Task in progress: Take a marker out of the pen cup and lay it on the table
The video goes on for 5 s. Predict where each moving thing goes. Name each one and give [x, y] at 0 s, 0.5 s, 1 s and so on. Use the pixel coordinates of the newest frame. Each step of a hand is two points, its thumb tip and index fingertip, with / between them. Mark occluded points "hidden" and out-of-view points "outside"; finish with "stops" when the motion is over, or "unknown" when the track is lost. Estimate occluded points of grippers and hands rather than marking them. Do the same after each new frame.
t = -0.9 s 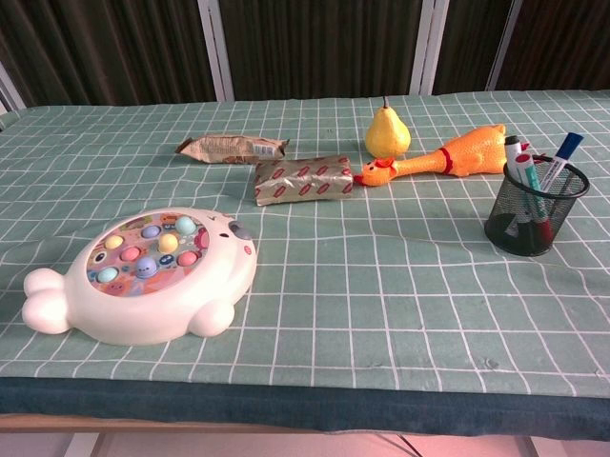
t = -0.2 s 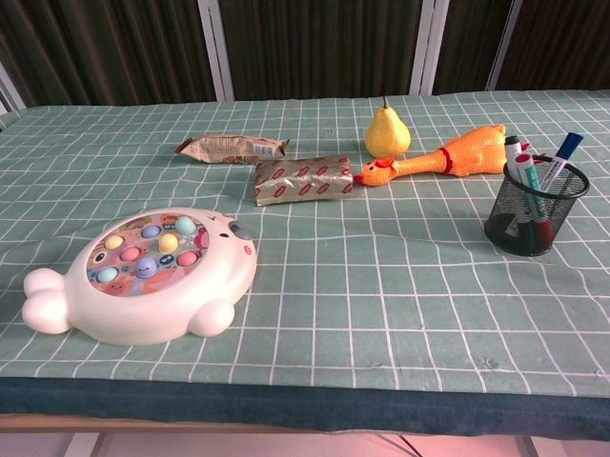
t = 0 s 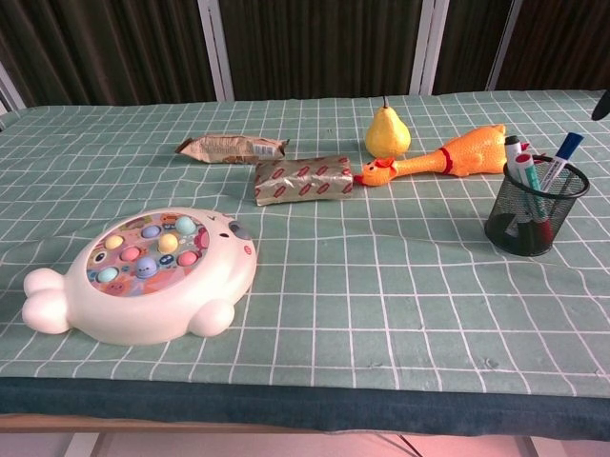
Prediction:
green marker with red cap: [536, 198] [536, 198] [536, 198] [536, 198] [537, 195] [533, 172] [529, 118] [469, 124] [439, 167] [430, 193] [429, 196]
five-fingered robot hand: [608, 149]/[595, 118] [544, 172]/[532, 151] [536, 178]/[526, 155] [532, 180]/[525, 157] [533, 175]/[524, 156] [535, 150]/[523, 133] [533, 95]/[524, 71] [460, 112]/[450, 91] [424, 165]/[413, 149] [437, 183]/[408, 112] [546, 120]/[535, 21]

